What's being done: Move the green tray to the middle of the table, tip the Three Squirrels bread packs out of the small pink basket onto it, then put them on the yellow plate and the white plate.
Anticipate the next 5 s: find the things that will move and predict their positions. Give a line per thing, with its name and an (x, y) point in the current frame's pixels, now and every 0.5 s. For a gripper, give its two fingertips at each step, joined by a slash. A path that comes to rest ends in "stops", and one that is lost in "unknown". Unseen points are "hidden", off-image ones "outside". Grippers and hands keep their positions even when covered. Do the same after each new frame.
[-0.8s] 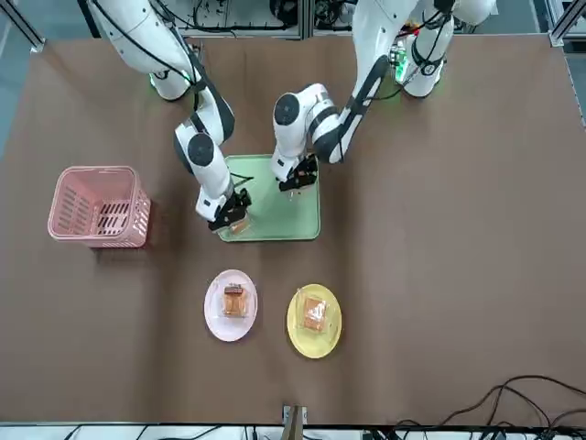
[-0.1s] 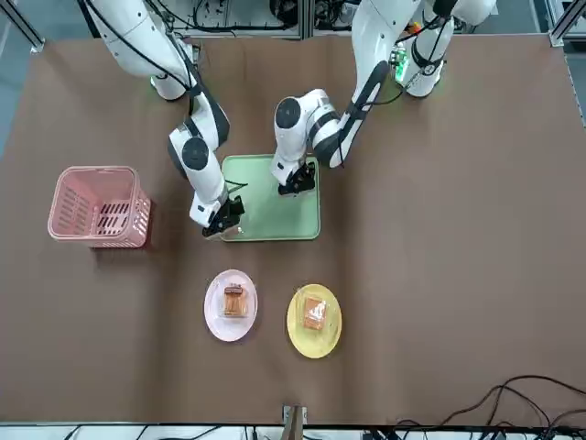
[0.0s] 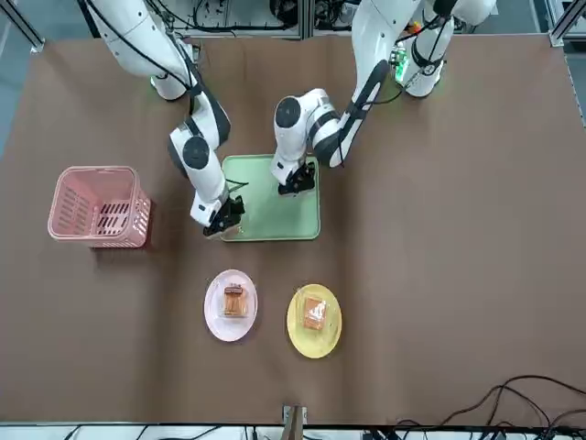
wrapped bread pack: (230, 230) (228, 232) (220, 258) (217, 287) (223, 305) (228, 310) (228, 311) (228, 312) (228, 312) (227, 310) (226, 307)
wrapped bread pack: (298, 190) (307, 201) (322, 245) (330, 288) (324, 308) (318, 313) (318, 316) (318, 318) (318, 322) (315, 325) (314, 326)
left gripper: (221, 233)/(238, 225) (218, 234)/(237, 227) (210, 260)/(229, 254) (206, 290)/(226, 284) (212, 308)/(233, 301) (217, 313)/(237, 307) (217, 314)/(237, 308) (216, 315)/(237, 309) (216, 316)/(238, 309) (213, 315)/(241, 307) (211, 311)/(243, 302)
right gripper: (289, 193)/(308, 189) (298, 203)/(318, 199) (313, 245)/(334, 243) (321, 286)/(342, 285) (314, 301)/(336, 304) (308, 302)/(329, 307) (308, 305)/(329, 310) (308, 308)/(329, 314) (307, 312)/(329, 317) (302, 316)/(328, 321) (299, 316)/(330, 324)

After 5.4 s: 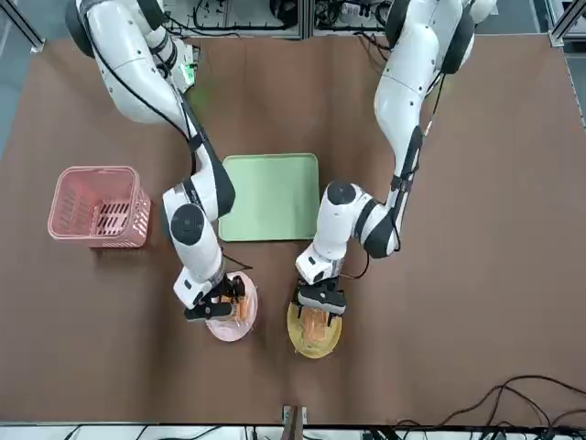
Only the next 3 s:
left gripper: (207, 310)/(238, 301) (190, 303)/(223, 295) (124, 263)/(162, 255) (40, 206)/(80, 200) (0, 165)/(35, 162) (0, 158)/(37, 153) (0, 160)/(34, 156)
right gripper: (299, 316)/(330, 324) (306, 308)/(340, 315) (330, 268)/(368, 277) (391, 234)/(438, 244) (447, 217)/(501, 225) (517, 204)/(573, 212) (536, 207)/(584, 216)

